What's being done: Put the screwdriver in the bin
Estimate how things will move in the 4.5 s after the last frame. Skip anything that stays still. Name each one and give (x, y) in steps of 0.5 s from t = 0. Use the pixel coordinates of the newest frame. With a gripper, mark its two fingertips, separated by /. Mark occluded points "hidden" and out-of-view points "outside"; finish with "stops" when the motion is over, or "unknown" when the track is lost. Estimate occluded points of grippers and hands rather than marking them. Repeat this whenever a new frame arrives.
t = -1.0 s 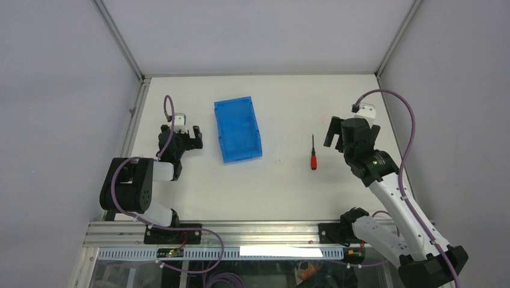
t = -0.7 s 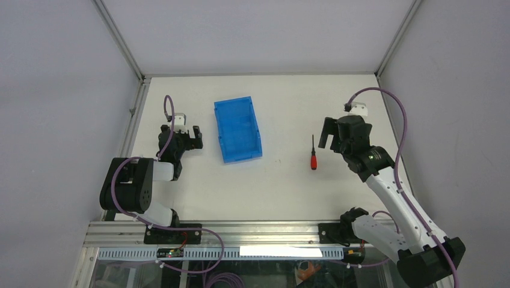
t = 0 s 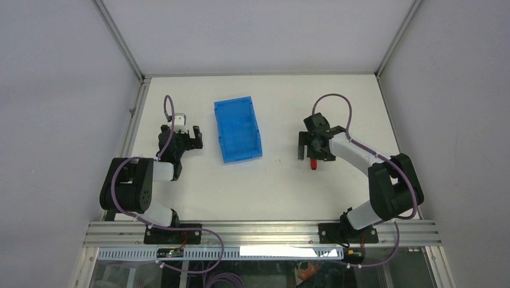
red-handled screwdriver: (313, 153) (313, 149) (314, 136) (288, 111) (242, 109) (235, 128) (239, 131) (243, 133) stops
robot's right gripper: (303, 158)/(324, 159) (310, 160)/(314, 161) (314, 146)/(316, 146) (290, 118)/(293, 118) (238, 120)/(241, 119) (236, 135)/(240, 134) (239, 142)/(243, 141) (228, 120)/(249, 113) (321, 96)/(347, 100) unknown

